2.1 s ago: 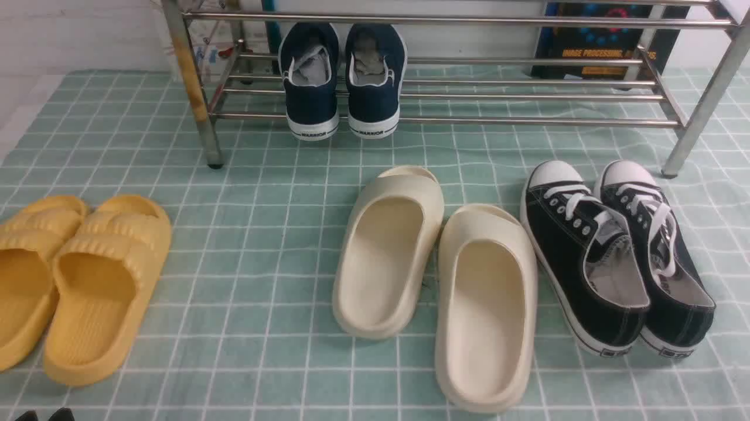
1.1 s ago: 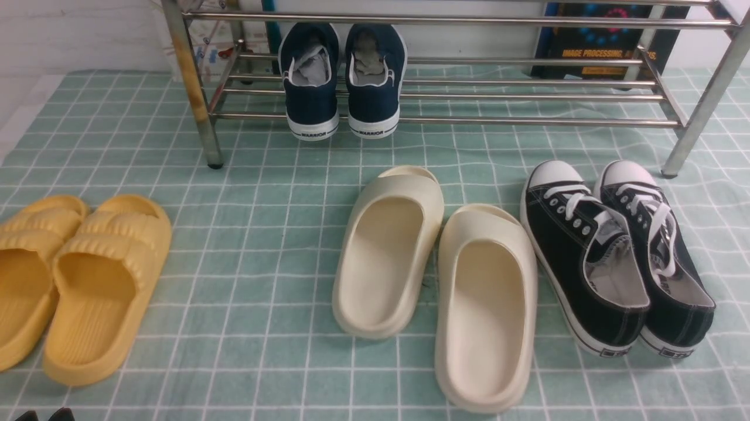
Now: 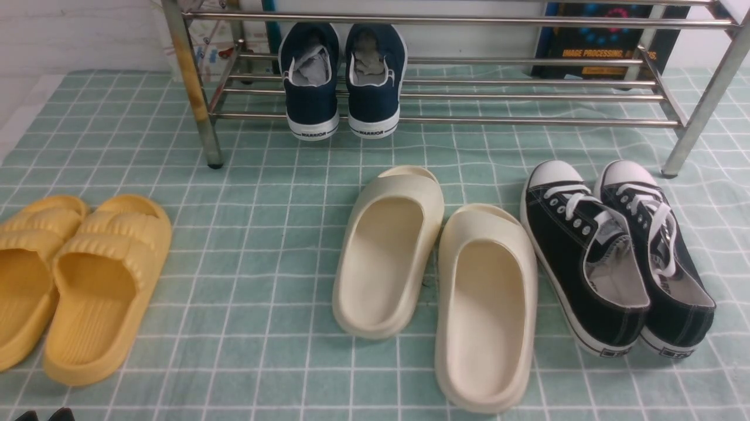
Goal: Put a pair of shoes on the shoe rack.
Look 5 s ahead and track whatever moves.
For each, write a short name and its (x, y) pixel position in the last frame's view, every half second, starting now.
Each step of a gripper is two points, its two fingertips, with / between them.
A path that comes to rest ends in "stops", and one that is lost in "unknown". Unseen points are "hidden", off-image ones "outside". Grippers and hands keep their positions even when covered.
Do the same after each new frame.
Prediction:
black canvas sneaker: (585, 257) (585, 257) (585, 257) (585, 257) (570, 212) (552, 156) (534, 99) (525, 86) stops
robot's right gripper: outside outside (639, 281)/(653, 275) (573, 309)/(612, 291) (600, 307)/(602, 306) (585, 191)/(587, 191) (536, 138)/(537, 137) (522, 116)/(524, 115) (514, 99)/(542, 87) (520, 55)/(549, 45) (652, 238)/(674, 229)

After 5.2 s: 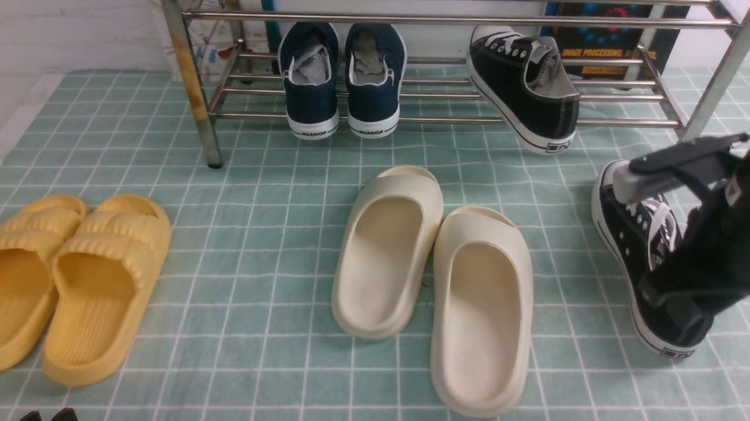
black canvas sneaker: (524, 89) (524, 89) (524, 89) (524, 89) (524, 89) (524, 89) (516, 85) (514, 87) (507, 83) stops
black canvas sneaker: (654, 258) (654, 258) (667, 228) (664, 159) (645, 117) (623, 101) (595, 97) (592, 96) (585, 91) (589, 75) (587, 81)
robot's right gripper: (677, 312)/(704, 302) (655, 285)/(700, 270) (652, 311)/(655, 310) (657, 192)/(660, 191) (647, 195)/(649, 195) (612, 149)/(614, 148) (576, 138)/(578, 137) (577, 135)/(578, 134) (570, 128)/(571, 127) (578, 110)/(580, 109) (574, 113)/(584, 107)

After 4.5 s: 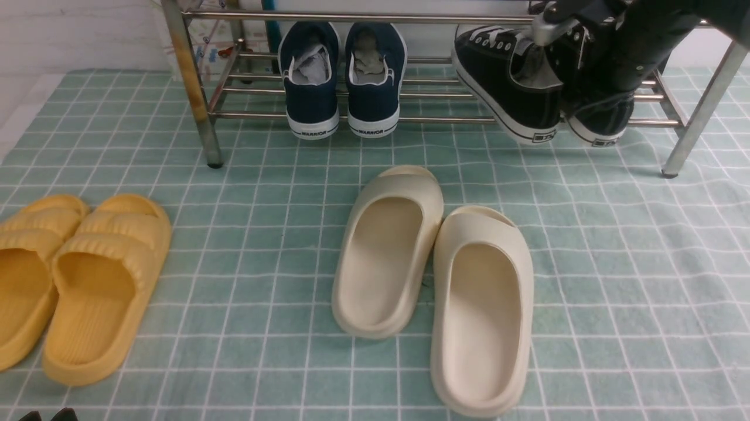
black canvas sneaker: (589, 75) (587, 81) (585, 87) (584, 89) (579, 82) stops
robot's right gripper: (578, 110)/(580, 109) (574, 113)/(584, 107) (590, 83)/(625, 62) (640, 116)/(640, 116) (605, 130)/(605, 129) (591, 133)/(615, 125) (695, 48)/(728, 38) outside outside outside outside

